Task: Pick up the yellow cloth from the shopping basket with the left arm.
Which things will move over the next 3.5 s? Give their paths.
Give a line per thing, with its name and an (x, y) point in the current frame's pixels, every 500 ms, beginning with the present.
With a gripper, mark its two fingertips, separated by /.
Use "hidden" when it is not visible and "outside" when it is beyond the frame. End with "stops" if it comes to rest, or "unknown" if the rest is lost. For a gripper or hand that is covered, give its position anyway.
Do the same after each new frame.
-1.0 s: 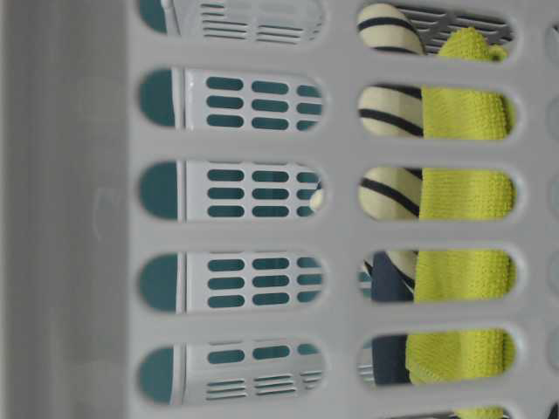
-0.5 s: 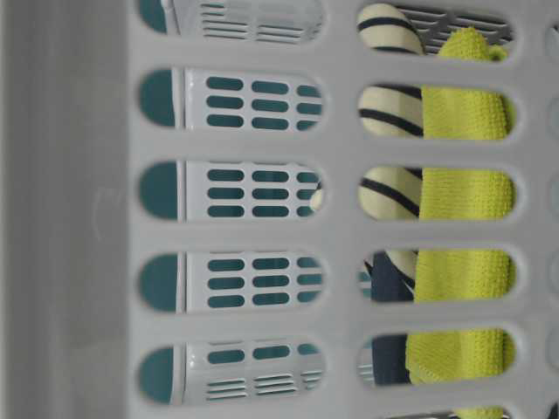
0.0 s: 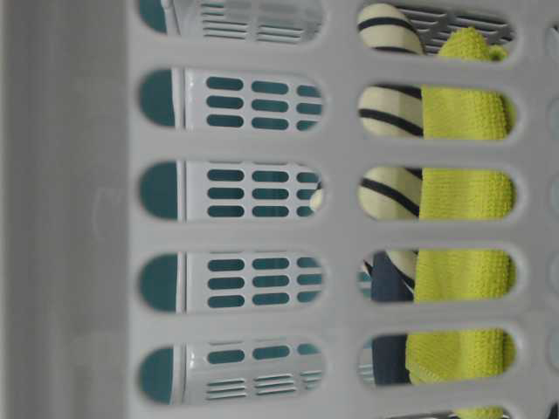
yellow cloth: (463, 225) (463, 225) (463, 225) (463, 228) (461, 234) (260, 215) hidden hidden
robot gripper: outside (234, 232)/(224, 215) (362, 228)/(343, 207) (488, 231)/(446, 220) (502, 240)/(490, 234) (278, 226)/(271, 218) outside outside

